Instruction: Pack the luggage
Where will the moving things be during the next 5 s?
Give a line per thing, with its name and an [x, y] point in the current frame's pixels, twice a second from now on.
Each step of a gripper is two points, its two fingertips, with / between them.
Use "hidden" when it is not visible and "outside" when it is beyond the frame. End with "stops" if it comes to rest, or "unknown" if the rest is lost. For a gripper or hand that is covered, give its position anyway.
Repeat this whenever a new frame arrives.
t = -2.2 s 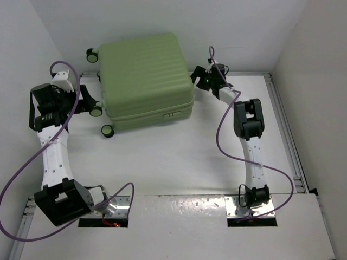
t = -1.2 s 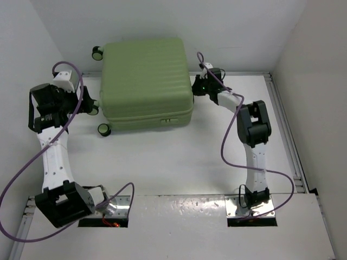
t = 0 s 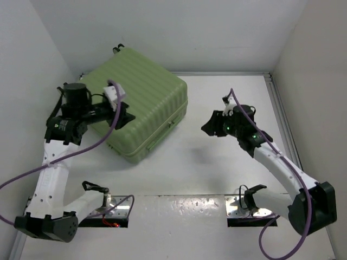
green hard-shell suitcase: [126, 103] [126, 103] [126, 103] [126, 103] [125, 101] [125, 100] [122, 98] stops
robot's left gripper: [130, 107]/[136, 117] [149, 138]/[155, 150] [155, 141]/[163, 154] [156, 139]/[164, 149] [156, 138]/[163, 146] [156, 138]/[163, 146] [153, 136]/[161, 145] stops
robot's right gripper: [201, 128]/[208, 127] [185, 133]/[191, 130] [186, 122]/[189, 121] [178, 123]/[182, 120] [170, 128]/[176, 122] [166, 130]/[173, 125] [163, 128]/[170, 123] [163, 127]/[169, 122] [163, 127]/[169, 121] [162, 121]/[168, 114] [162, 122]/[168, 115]

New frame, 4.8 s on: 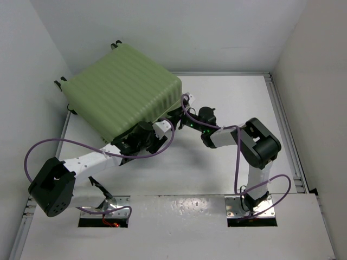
green hard-shell suitcase: [121, 97] [121, 97] [121, 97] [121, 97] [120, 97] [120, 97] [119, 99] [117, 101] [116, 103] [112, 101] [108, 98]
robot's left gripper: [152, 136]/[160, 144] [152, 136]/[160, 144] [152, 136]/[160, 144] [152, 136]/[159, 144] [150, 135]/[159, 144] [153, 136]/[154, 137] [149, 141]/[150, 142] [143, 147]/[143, 148] [136, 151]/[137, 153] [136, 148]/[137, 150] [133, 143]/[134, 145]
robot's right gripper: [161, 121]/[167, 113] [165, 127]/[171, 120] [161, 123]/[166, 116] [161, 122]/[163, 120] [161, 120]/[161, 120] [161, 120]/[161, 120] [166, 120]/[166, 120] [173, 118]/[173, 118] [175, 121]/[175, 121] [177, 113]/[177, 113] [173, 94]/[173, 94]

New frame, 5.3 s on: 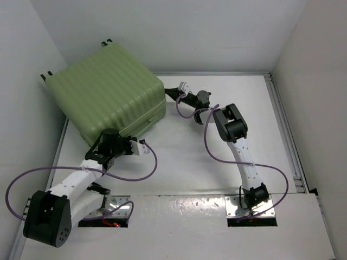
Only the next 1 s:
robot's left gripper: [130, 140]/[131, 142] [128, 138]/[128, 139] [128, 133]/[131, 151]
robot's right gripper: [166, 89]/[166, 89] [160, 81]/[160, 81] [173, 90]/[183, 83]

